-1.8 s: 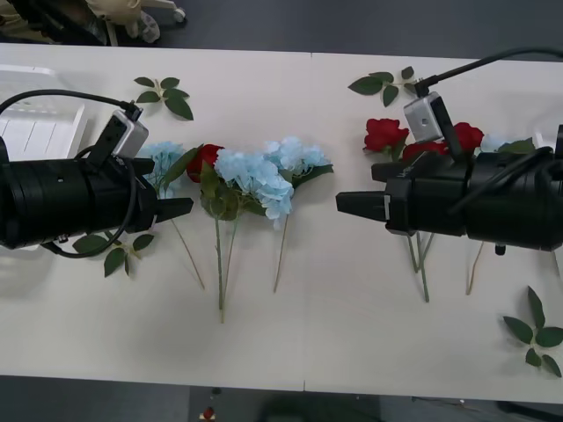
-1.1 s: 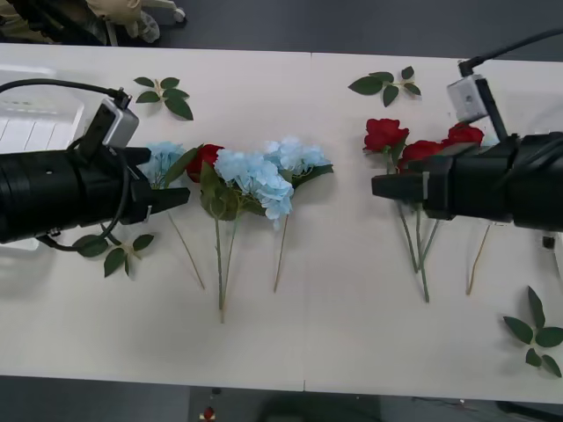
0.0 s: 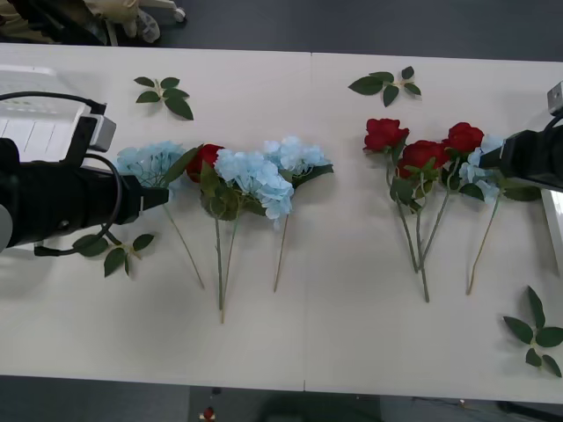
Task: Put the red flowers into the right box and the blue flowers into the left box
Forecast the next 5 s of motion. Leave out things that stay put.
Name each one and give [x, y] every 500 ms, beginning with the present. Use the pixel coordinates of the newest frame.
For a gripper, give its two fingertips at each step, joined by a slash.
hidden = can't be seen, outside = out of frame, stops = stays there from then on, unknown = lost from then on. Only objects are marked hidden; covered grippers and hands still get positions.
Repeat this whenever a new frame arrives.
blue hydrangea: [161, 186] [161, 186] [161, 186] [161, 186] [161, 186] [165, 188] [126, 160] [41, 129] hidden hidden [4, 169]
blue hydrangea: [495, 185] [495, 185] [495, 185] [495, 185] [495, 185] [495, 185] [497, 185] [502, 187] [513, 168] [517, 126] [493, 91]
robot's left gripper: [163, 194]/[119, 184] [175, 205]/[134, 211] [164, 216]/[123, 229] [177, 217]/[133, 222] [185, 211]/[153, 216] [170, 215]/[170, 215] [128, 191]/[128, 191] [24, 150]/[24, 150] outside outside outside
robot's right gripper: [486, 162]/[537, 175] [499, 168]/[550, 184] [487, 189]/[536, 202] [484, 199]/[532, 210] [481, 206]/[527, 216] [480, 198]/[525, 207] [482, 199]/[524, 208] [503, 204]/[503, 204] [504, 198]/[504, 198] [513, 130]/[514, 130] [471, 118]/[472, 118]

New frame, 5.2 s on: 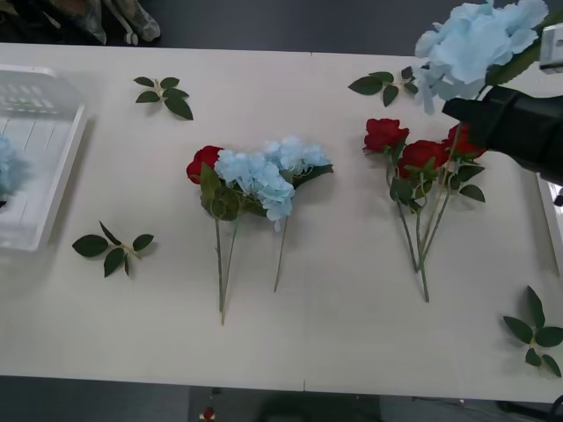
blue hydrangea: [478, 81] [352, 70] [310, 55] [309, 47] [297, 49] [281, 53] [255, 63] [248, 69] [246, 60] [148, 33] [41, 33]
robot's left gripper: outside outside [24, 133]/outside [147, 118]/[110, 106] [206, 163]/[175, 135] [272, 201]/[244, 168] [276, 208]/[250, 175] [263, 187]/[261, 185] [256, 182]/[255, 182] [176, 148]/[175, 147] [37, 159]/[37, 159]
robot's right gripper: [445, 102]/[445, 102] [332, 91]/[333, 91] [291, 69]/[291, 69] [290, 59]/[290, 59] [276, 58]/[277, 58] [264, 63]/[265, 63] [233, 79]/[234, 78] [230, 82]/[231, 82] [223, 86]/[239, 80] [223, 99]/[254, 82] [322, 129]/[343, 114]

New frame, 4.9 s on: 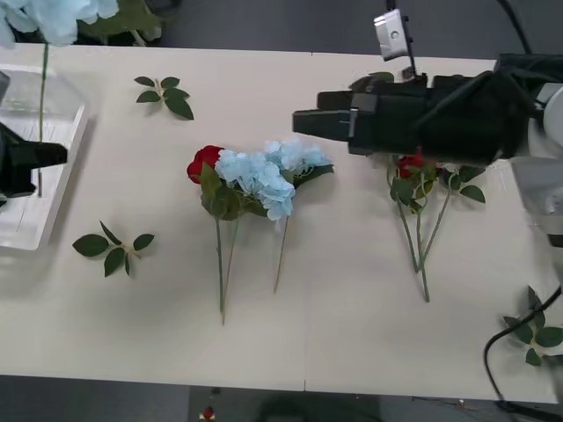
blue hydrangea: [51, 28] [2, 55] hidden [0, 158] [0, 178] [16, 211] stops
red rose: [455, 173] [455, 173] [455, 173] [455, 173] [455, 173] [455, 173] [455, 173] [456, 174] [457, 173] [469, 158] [516, 119]
robot's left gripper: [61, 153]/[61, 153] outside outside outside outside outside outside [53, 168]/[26, 169] [123, 178]/[93, 171] [177, 197]/[146, 182] [215, 204]/[184, 189]
robot's right gripper: [296, 117]/[317, 100] [391, 154]/[422, 147] [414, 159]/[458, 162] [442, 161]/[486, 176] [451, 156]/[494, 172] [451, 167]/[496, 178] [440, 175]/[484, 186] [440, 176]/[468, 183] [454, 179]/[454, 179] [459, 168]/[460, 168] [540, 118]/[540, 118]

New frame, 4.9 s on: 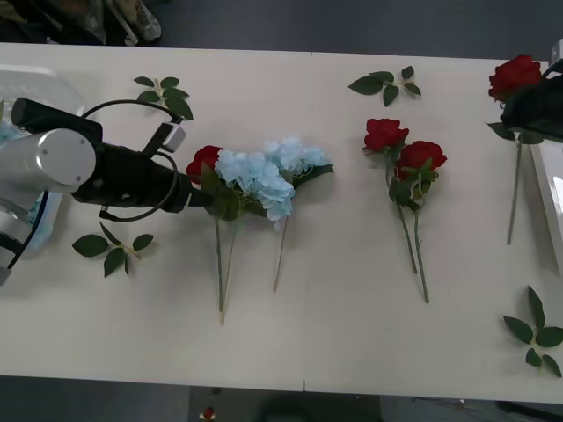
red rose: [516, 119] hidden hidden hidden [560, 148] [560, 148] [560, 148] hidden hidden hidden [560, 148]
red rose: [211, 197] [211, 197] [211, 197] [212, 197] [214, 197] [185, 178] [153, 142] [152, 66] [209, 38] [239, 22] [253, 28]
robot's left gripper: [210, 198]/[178, 184] [227, 215]/[196, 203] [226, 229]/[200, 218] [231, 228]/[204, 220] [229, 227]/[219, 223] [213, 223]/[212, 223] [146, 184]/[145, 183] [149, 101]/[149, 101] [212, 78]/[212, 77] [251, 56]/[250, 55] [269, 74]/[268, 74]
robot's right gripper: [515, 125]/[515, 125] outside outside outside outside outside [534, 141]/outside [461, 163]/[501, 170] [406, 139]/[437, 151] [333, 126]/[362, 140] [268, 135]/[302, 142]

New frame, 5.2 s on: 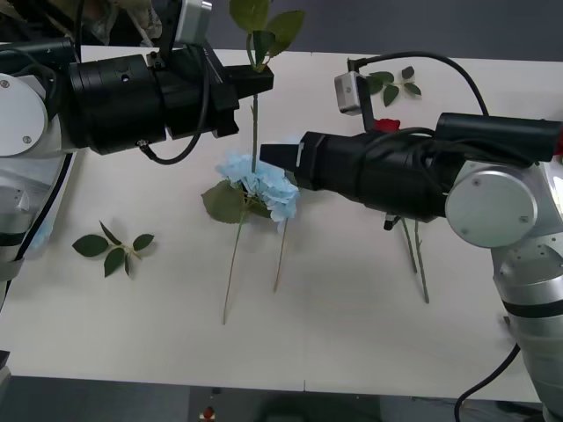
red rose: [259, 33] [259, 33] [259, 33] [257, 33] [256, 32] [289, 28] [392, 26] [495, 25] hidden hidden hidden
robot's left gripper: [269, 74]/[269, 74] [269, 74]/[268, 74] [269, 74]/[268, 74] [265, 72]/[264, 71] [265, 71]/[264, 70] [277, 87]/[252, 53] [281, 91]/[249, 50] [268, 89]/[237, 48] [213, 123]/[193, 103] [225, 190]/[202, 175] [240, 229]/[215, 212]
robot's right gripper: [263, 151]/[299, 152] [239, 170]/[276, 163] [222, 145]/[260, 139] [211, 147]/[234, 142] [220, 145]/[221, 145] [229, 135]/[230, 135] [247, 126]/[248, 126] [401, 134]/[401, 134] [549, 154]/[549, 154] outside outside

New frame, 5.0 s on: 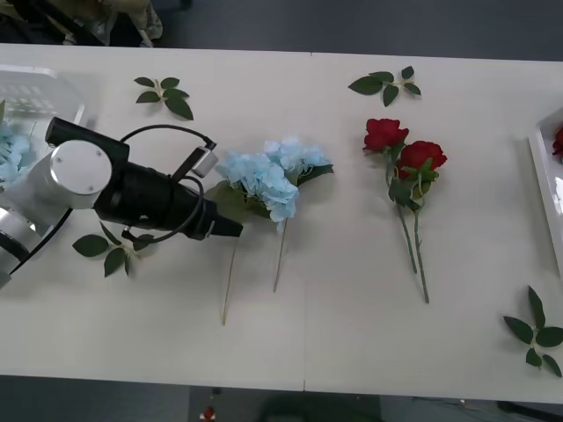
blue hydrangea: [248, 204] [258, 210] [232, 193] [109, 157] [12, 132] hidden hidden [9, 193] [9, 193] [9, 193] hidden
robot's left gripper: [240, 229]/[215, 212] [260, 223]/[249, 215] [233, 207]/[233, 206] [111, 162]/[111, 162] outside outside outside [52, 139]/[18, 126] [152, 130]/[123, 120] [240, 150]/[213, 139] [292, 172]/[256, 166]
robot's right gripper: outside outside outside outside [486, 196]/[531, 211] [434, 182]/[479, 191] [387, 181]/[430, 184] [384, 196]/[427, 197] [398, 192]/[431, 193] [411, 193]/[416, 192] [414, 192]/[414, 192]

